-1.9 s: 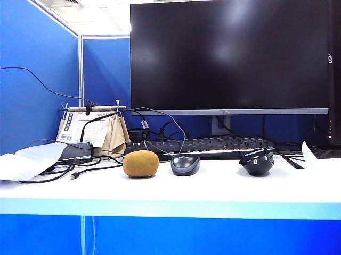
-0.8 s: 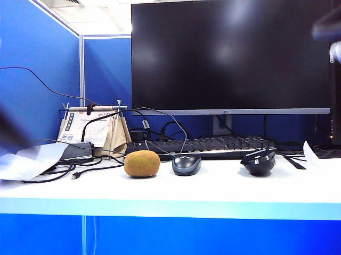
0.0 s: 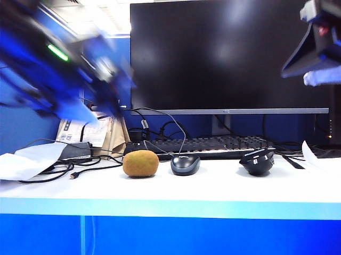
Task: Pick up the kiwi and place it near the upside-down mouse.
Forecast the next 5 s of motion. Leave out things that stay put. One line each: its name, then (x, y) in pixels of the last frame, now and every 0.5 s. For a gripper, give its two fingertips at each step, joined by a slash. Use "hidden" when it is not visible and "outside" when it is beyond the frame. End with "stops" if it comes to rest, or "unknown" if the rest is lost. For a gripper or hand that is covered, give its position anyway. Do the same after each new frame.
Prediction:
brown kiwi: (141, 164) (141, 164) (141, 164) (141, 164) (141, 164) (141, 164) (141, 164) (141, 164) (145, 164) (147, 164) (148, 165)
robot's left gripper: (101, 121)/(123, 119) (105, 103)/(125, 108) (42, 45)/(65, 57) (103, 126)/(121, 128) (115, 84)/(146, 77) (102, 111)/(118, 117) (139, 123)/(154, 127) (137, 141)/(149, 150) (137, 163)/(149, 173) (150, 163)/(165, 173) (148, 172)/(163, 182)
robot's right gripper: (290, 68)/(312, 75) (301, 87)/(324, 93) (314, 91)/(340, 94) (312, 92)/(338, 95) (313, 94)/(339, 97) (311, 93)/(336, 99) (313, 93)/(339, 99) (313, 99)/(338, 105) (311, 112)/(337, 118) (309, 110)/(335, 115) (309, 109)/(335, 114)

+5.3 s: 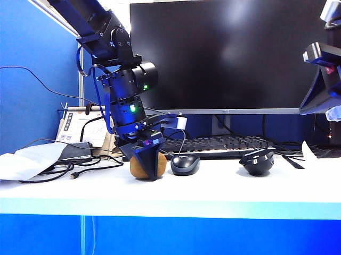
brown kiwi: (148, 165) (167, 156) (212, 130) (247, 126) (259, 156) (261, 168) (266, 168) (269, 169) stops
robot's left gripper: (149, 177)/(159, 184) (158, 174)/(168, 179) (211, 129)/(224, 133) (266, 147)/(284, 148) (261, 164)/(279, 167) (264, 180)/(283, 185) (262, 176)/(286, 181) (250, 183)/(284, 191) (200, 108)/(226, 105) outside outside
robot's right gripper: (309, 108)/(335, 114) (309, 108)/(335, 114) (329, 91)/outside outside outside outside outside outside outside outside outside

